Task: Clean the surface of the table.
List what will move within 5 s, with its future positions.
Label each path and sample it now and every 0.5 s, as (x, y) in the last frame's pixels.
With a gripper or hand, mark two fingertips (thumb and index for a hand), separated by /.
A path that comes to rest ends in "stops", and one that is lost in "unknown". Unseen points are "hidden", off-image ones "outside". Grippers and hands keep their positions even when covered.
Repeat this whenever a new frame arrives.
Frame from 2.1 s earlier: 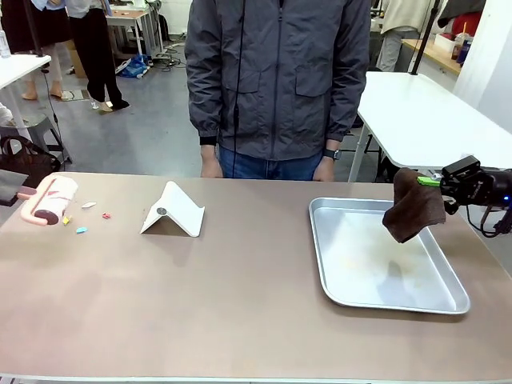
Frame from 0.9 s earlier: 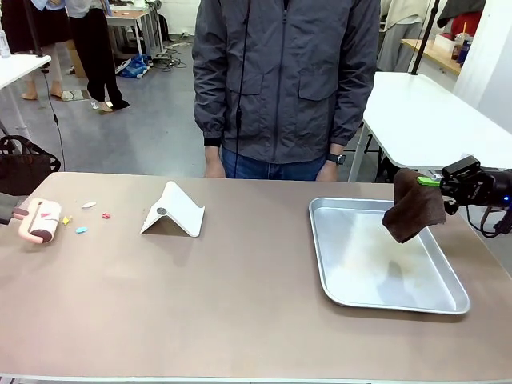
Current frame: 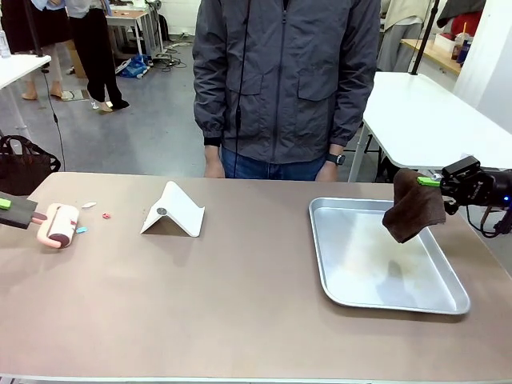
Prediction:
pink lint roller with black handle: (41, 220) (64, 217) (79, 212) (78, 200) (54, 184) (28, 187) (25, 196) (28, 196) (31, 197) (40, 197) (50, 197)
yellow paper scrap: hidden (89, 202) (113, 202) (112, 189) (83, 169) (47, 168) (43, 179) (48, 181) (54, 183) (69, 186) (80, 188)
robot's left gripper: (8, 207)/(5, 213) (37, 205)/(34, 211) (55, 201)/(52, 208) (58, 193)/(55, 200) (16, 163)/(16, 171) outside outside outside outside (10, 183)/(8, 190) (21, 186)/(19, 193)

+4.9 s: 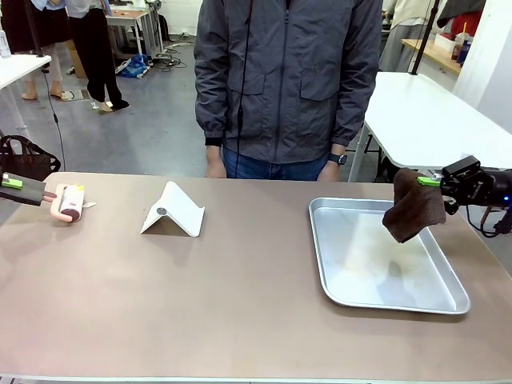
pink lint roller with black handle: (47, 198) (61, 196) (79, 190) (42, 155) (16, 192) (6, 206) (6, 206) (7, 205) (9, 202) (35, 189) (66, 173)
brown cloth: (413, 206) (413, 206) (413, 206) (413, 206) (413, 206) (413, 206) (413, 206) (414, 202) (416, 196) (364, 201) (298, 208)
blue paper scrap: hidden (93, 194) hidden hidden (2, 225) (2, 225) (2, 226) (7, 221) (16, 214) hidden hidden
red paper scrap: hidden (81, 186) hidden (66, 136) (20, 174) (2, 189) (2, 190) (4, 186) (8, 181) (52, 169) (105, 156)
robot's left gripper: (20, 186)/(17, 193) (37, 186)/(34, 192) (57, 180)/(55, 186) outside/(2, 157) outside outside outside outside outside outside (11, 145)/(11, 155)
robot's right gripper: (418, 186)/(419, 183) (418, 186)/(419, 183) (418, 186)/(419, 183) (418, 186)/(419, 183) (418, 185)/(419, 182) (418, 185)/(419, 182) (418, 185)/(419, 182) (418, 185)/(419, 182) (424, 182)/(425, 179) (371, 149)/(373, 145) (298, 163)/(299, 160)

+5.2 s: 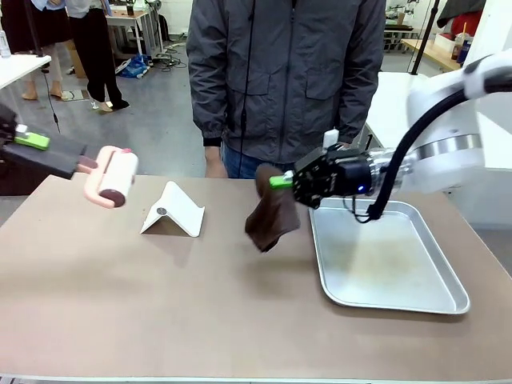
pink lint roller with black handle: (78, 167) (115, 182) (122, 173) (152, 176) (172, 186) (183, 191) (190, 195) (187, 195) (183, 195) (184, 199) (184, 201)
brown cloth: (272, 210) (261, 231) (260, 226) (257, 221) (256, 226) stops
red paper scrap: (126, 150) (158, 167) (163, 161) (186, 169) (200, 182) (206, 187) (210, 192) (207, 192) (204, 192) (205, 195) (204, 197)
hand on the left: (226, 181)/(220, 189) (225, 181)/(219, 189) (226, 182)/(219, 190) (228, 181)/(221, 189) (228, 181)/(221, 189) (228, 181)/(222, 189) (228, 180)/(222, 188) (226, 178)/(220, 185) (224, 176)/(219, 182) (223, 175)/(217, 179) (220, 175)/(215, 180)
hand on the right: (322, 181)/(327, 189) (322, 185)/(328, 193) (321, 186)/(327, 194) (320, 187)/(325, 195) (319, 187)/(324, 195) (318, 186)/(324, 194) (318, 185)/(324, 193) (318, 183)/(323, 191) (316, 180)/(321, 188) (311, 177)/(317, 185) (308, 179)/(314, 187)
robot's left gripper: (42, 146)/(41, 155) (94, 161)/(91, 169) (84, 152)/(80, 160) (139, 149)/(133, 154) (156, 164)/(149, 168) (173, 164)/(166, 168) (180, 174)/(173, 178) (173, 175)/(166, 179) (171, 176)/(165, 180) (171, 179)/(165, 183) (171, 182)/(165, 186)
robot's right gripper: (274, 184)/(274, 181) (260, 212)/(260, 209) (259, 210)/(258, 207) (256, 200)/(256, 197) (253, 206)/(252, 203) (255, 210)/(254, 207) stops

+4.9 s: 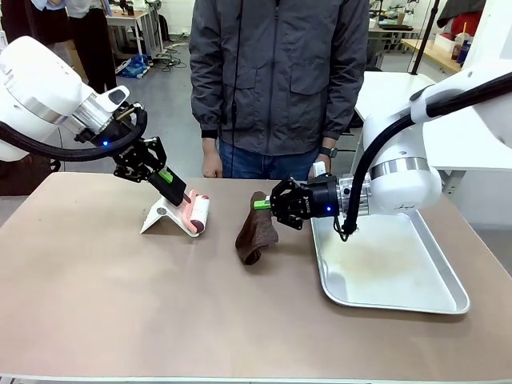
brown cloth: (257, 230) (256, 230) (255, 230) (255, 232) (256, 237) (259, 241) (262, 241) (263, 243) stops
hand on the left: (221, 175)/(215, 179) (219, 177)/(213, 183) (219, 180)/(213, 187) (220, 181)/(213, 189) (223, 183)/(216, 191) (227, 183)/(221, 191) (231, 182)/(224, 190) stops
hand on the right: (309, 178)/(314, 186) (308, 182)/(313, 190) (309, 184)/(315, 192) (311, 186)/(317, 194) (315, 188)/(321, 196) (318, 187)/(324, 195) stops
robot's left gripper: (172, 182)/(165, 186) (170, 181)/(164, 185) (171, 180)/(164, 184) (172, 179)/(162, 185) (173, 178)/(156, 189) (168, 171)/(141, 187) (144, 164)/(117, 182) (112, 141)/(91, 165) (70, 134)/(69, 168) (35, 131)/(43, 170) (49, 136)/(55, 173)
robot's right gripper: (255, 210)/(254, 207) (254, 211)/(254, 208) (253, 211)/(253, 209) (253, 213)/(251, 209) (254, 220)/(251, 208) (261, 230)/(248, 205) (273, 227)/(243, 210) (295, 198)/(262, 186) (265, 193)/(244, 163) (328, 238)/(335, 195) (382, 217)/(397, 176)

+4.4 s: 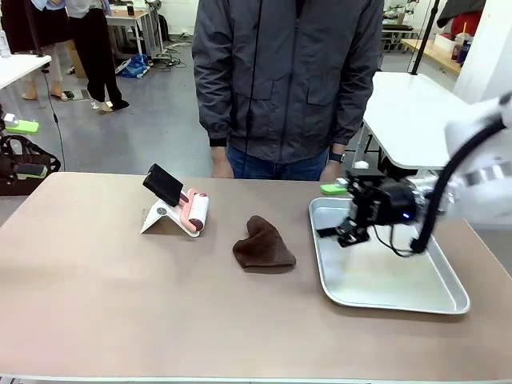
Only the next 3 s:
robot's left gripper: (39, 133)/(46, 171) (48, 135)/(54, 173) (53, 141)/(60, 177) stops
robot's right gripper: (315, 232)/(319, 191) (370, 225)/(383, 184) (407, 197)/(425, 157) stops

